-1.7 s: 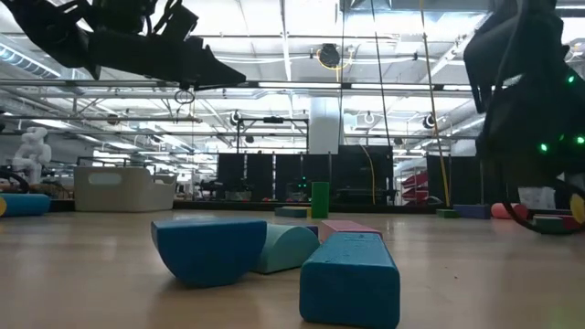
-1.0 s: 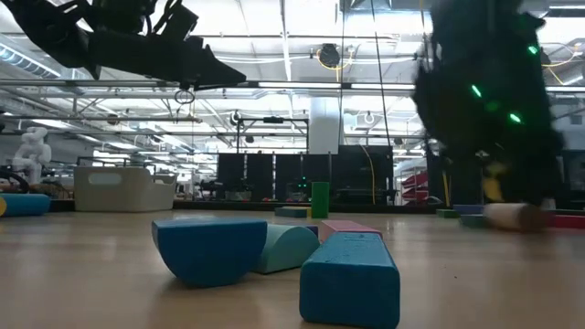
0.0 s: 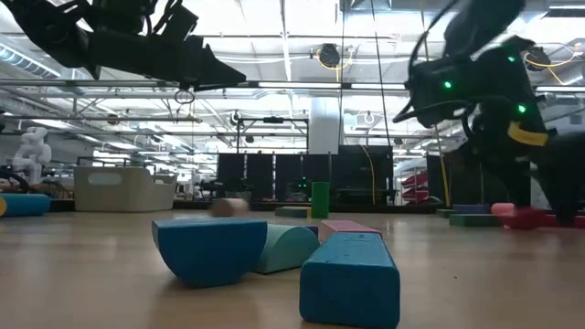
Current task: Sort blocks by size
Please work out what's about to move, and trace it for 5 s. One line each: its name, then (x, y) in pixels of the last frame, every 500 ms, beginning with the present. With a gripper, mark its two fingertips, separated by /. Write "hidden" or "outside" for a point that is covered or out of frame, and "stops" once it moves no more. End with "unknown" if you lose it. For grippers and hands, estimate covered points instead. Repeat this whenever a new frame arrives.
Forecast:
natural wood cylinder: (229, 207) (134, 207) (67, 206) (44, 205) (31, 205) stops
red half-round block: (522, 218) (500, 217) (488, 216) (492, 216) (485, 217) (395, 177) (312, 102) (298, 67) (295, 63) (295, 64) (290, 66)
green rectangular block: (473, 220) (470, 220) (460, 220) (441, 218) (430, 218) stops
robot's left gripper: (238, 81)/(245, 77) (238, 82)/(245, 78) (241, 79)/(245, 74) (241, 79)/(245, 73) (241, 79)/(245, 73) (255, 93)/(255, 90) (276, 55)/(273, 71) (298, 46)/(301, 76) (300, 51)/(303, 71) (301, 51)/(303, 67) (300, 52)/(304, 65)
robot's right gripper: (573, 225)/(531, 213) (553, 232)/(537, 227) (548, 234)/(535, 230) (485, 227)/(466, 220) (501, 226)/(485, 221) (384, 193)/(381, 196) (291, 76)/(291, 87) (285, 53)/(285, 66) (284, 47)/(284, 61) (284, 57)/(285, 72) (282, 59)/(289, 84)

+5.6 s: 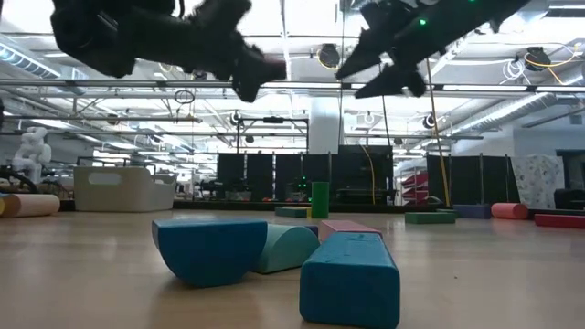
red half-round block: (274, 69) (227, 117) (170, 156) hidden hidden hidden hidden hidden hidden hidden hidden
blue half-round block: (209, 250) (209, 250) (209, 250) (209, 250) (209, 250) (209, 250) (209, 250) (209, 250) (214, 252) (225, 256) (235, 260)
mint green half-round block: (280, 249) (280, 249) (280, 249) (280, 249) (280, 249) (280, 249) (280, 249) (280, 249) (286, 250) (298, 252) (309, 254)
blue rectangular block: (350, 279) (350, 279) (350, 279) (350, 279) (350, 279) (350, 279) (350, 279) (350, 279) (346, 279) (348, 279) (366, 280)
purple rectangular block: (245, 239) (245, 239) (245, 239) (245, 239) (245, 239) (245, 239) (245, 239) (244, 239) (240, 239) hidden (201, 237)
robot's left gripper: (274, 63)/(285, 72) (220, 118)/(232, 124) (165, 157)/(179, 161) (147, 170)/(163, 172) (149, 172)/(173, 175) (203, 138)/(218, 134) (215, 96)/(209, 74) (180, 85)/(138, 42) (143, 139)/(64, 97) (146, 145)/(65, 103) (148, 141)/(68, 97)
robot's right gripper: (337, 78)/(355, 95) (360, 101)/(377, 112) (361, 102)/(376, 114) (361, 105)/(376, 119) (345, 138)/(349, 156) (328, 103)/(321, 121) (315, 92)/(287, 130) (240, 205)/(214, 205) (220, 246)/(207, 236) (255, 271)/(231, 258) (291, 302)/(268, 288)

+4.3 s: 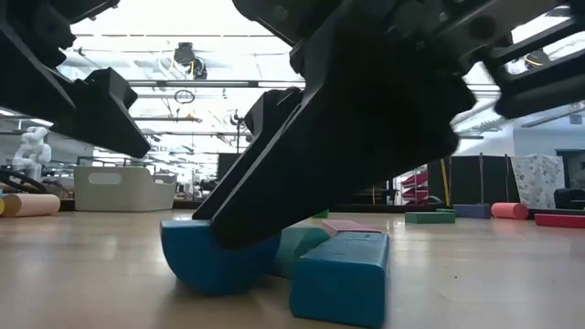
blue half-round block: (220, 255) (231, 259) (234, 235) (197, 80) (179, 31) hidden hidden hidden (159, 17) (146, 46) (133, 75)
mint green half-round block: (294, 251) (304, 253) (312, 254) stops
blue rectangular block: (341, 279) (359, 280) (373, 281) stops
robot's left gripper: (143, 151)/(63, 114) (147, 141)/(67, 96) (151, 140)/(76, 97) (184, 61)/(109, 53) outside/(163, 38) outside/(176, 32) outside outside outside (163, 3)/(156, 1) (148, 83)/(153, 83)
robot's right gripper: (242, 262)/(223, 251) (281, 294)/(258, 280) (255, 255)/(243, 248) (198, 55)/(201, 75) (179, 24)/(186, 57) outside outside outside/(161, 9) outside (185, 17)/(198, 51) (237, 93)/(247, 114)

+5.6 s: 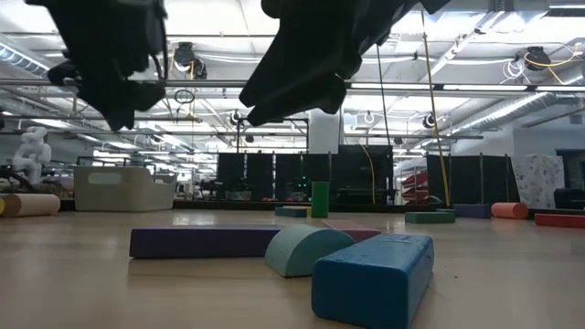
blue half-round block: (119, 117) (142, 137) hidden hidden hidden hidden hidden hidden hidden hidden hidden
mint green half-round block: (312, 251) (312, 251) (312, 251) (312, 251) (312, 251) (312, 251) (307, 249) (310, 228) (313, 134) (306, 86) (302, 73)
blue rectangular block: (372, 281) (372, 281) (372, 281) (372, 281) (372, 281) (404, 282) (425, 282) stops
robot's left gripper: (121, 124)/(130, 127) (143, 145)/(150, 147) (140, 175)/(146, 177) (143, 181)/(155, 184) (178, 146)/(189, 145) (215, 98)/(220, 91) (216, 84)/(219, 75) (233, 107)/(235, 101) (257, 104)/(268, 81) (281, 76)/(292, 45) (283, 81)/(295, 50)
robot's right gripper: (243, 101)/(251, 119) (259, 111)/(266, 129) (270, 115)/(276, 131) (270, 111)/(276, 131) (303, 189)/(290, 196) (333, 236)/(305, 232) (334, 263)/(309, 254) (324, 245)/(313, 237) (313, 140)/(315, 132) (309, 91)/(314, 87) (309, 83)/(315, 77)

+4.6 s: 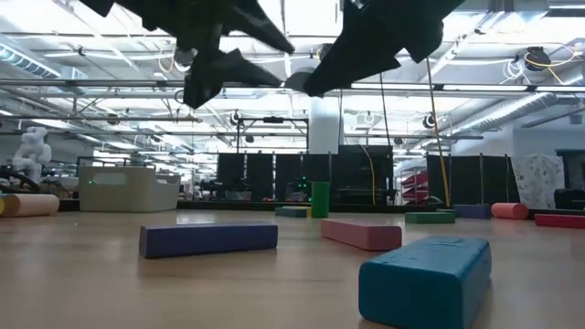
mint green half-round block: (304, 80) (302, 71) (298, 67) (294, 62) (291, 77) (286, 91) (245, 86) (199, 99) (154, 118) (135, 135) (142, 153)
robot's left gripper: (280, 82)/(291, 52) (284, 84)/(296, 53) (304, 82)/(316, 43) (308, 69)/(312, 55) (303, 85)/(307, 72) (298, 99)/(303, 89) (258, 94)/(263, 86) (177, 107)/(182, 102) (122, 131)/(128, 131) (130, 141)/(136, 143) (141, 154)/(147, 155)
robot's right gripper: (309, 89)/(315, 84) (306, 78)/(312, 72) (296, 68)/(303, 62) (298, 69)/(305, 62) (335, 78)/(349, 77) (372, 74)/(380, 73) (368, 84)/(377, 83) (386, 161)/(394, 155) (360, 159)/(369, 156) (334, 155)/(343, 156) (335, 158)/(344, 158)

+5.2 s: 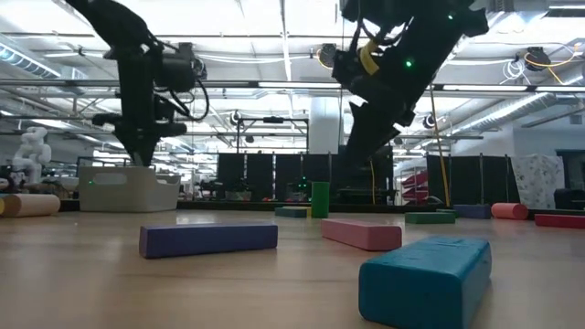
purple rectangular block: (472, 211) (472, 211) (472, 211) (472, 211) (472, 211) (463, 203) (442, 182) (420, 161) (352, 98) (327, 79) (322, 84)
small flat green block: (447, 213) (447, 213) (447, 213) (447, 213) (447, 213) (445, 213) (439, 212) (433, 212) stops
robot's left gripper: (139, 164)/(145, 165) (146, 171)/(159, 174) (199, 130)/(210, 129) (247, 124)/(254, 120) (261, 124)/(267, 119) (262, 123)/(268, 118) (264, 122)/(270, 117) (283, 98)/(286, 92) (298, 92)/(301, 82) (317, 81)/(322, 67) (321, 70)/(321, 64)
robot's right gripper: (344, 165)/(352, 163) (372, 180)/(377, 174) (417, 169)/(426, 162) (449, 179)/(462, 174) (474, 197)/(485, 195) (476, 212)/(484, 210) (476, 212)/(477, 212) (430, 164)/(431, 165) (358, 110)/(358, 111) (332, 93)/(332, 95) (324, 96)/(325, 97)

